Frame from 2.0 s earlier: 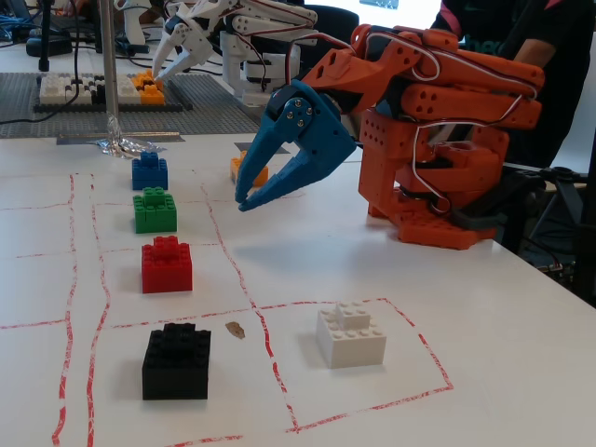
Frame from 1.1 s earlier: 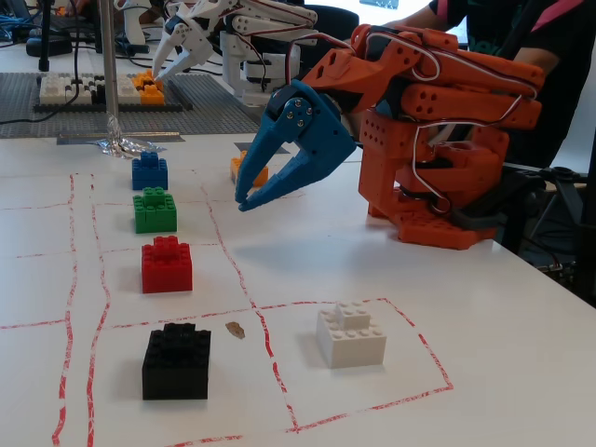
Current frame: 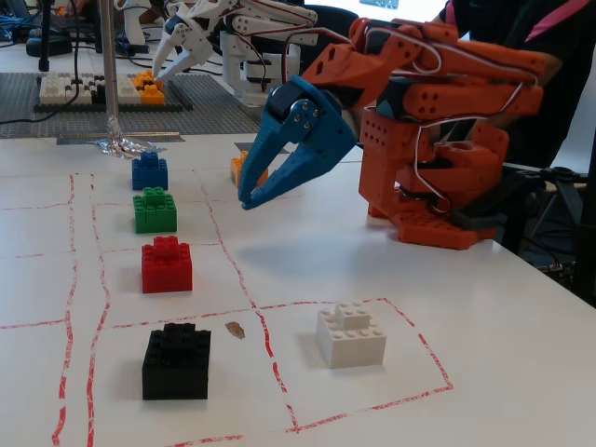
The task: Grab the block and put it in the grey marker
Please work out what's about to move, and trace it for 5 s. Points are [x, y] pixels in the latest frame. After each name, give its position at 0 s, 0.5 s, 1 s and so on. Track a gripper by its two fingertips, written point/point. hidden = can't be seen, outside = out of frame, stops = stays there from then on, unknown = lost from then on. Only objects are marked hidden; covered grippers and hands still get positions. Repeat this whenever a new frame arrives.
black toy block: [176, 362] [176, 362] [176, 362] [176, 362] [176, 362] [176, 362] [177, 360] [184, 331] [204, 208] [252, 72] [270, 69]
gripper: [252, 204]/[252, 204] [287, 157]/[287, 157] [271, 190]/[271, 190] [237, 238]/[186, 228] [234, 286]/[122, 276] [236, 323]/[126, 321] [226, 353]/[125, 355] [221, 362]/[167, 364] [257, 198]/[204, 189] [263, 96]/[238, 85] [284, 100]/[272, 91]

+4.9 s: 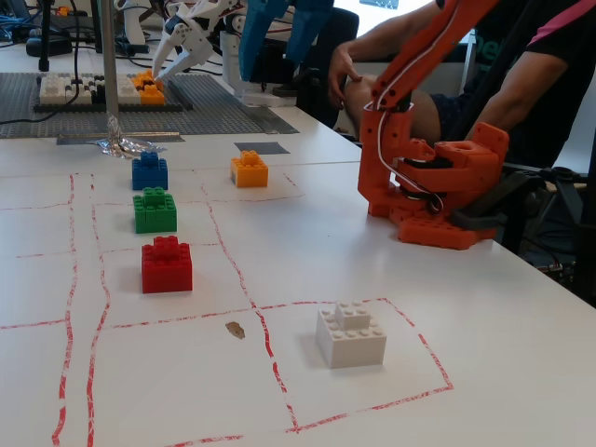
black toy block: [271, 64] [268, 88] [265, 109] [262, 123] [262, 137] stops
gripper: [286, 94]/[272, 84] [279, 111]/[271, 102] [283, 134]/[276, 125] [275, 142]/[269, 131] [282, 155]/[273, 145] [280, 150]/[262, 132] [292, 104]/[277, 88] [296, 66]/[296, 66] [222, 71]/[222, 71] [199, 109]/[199, 109] [243, 199]/[243, 199]

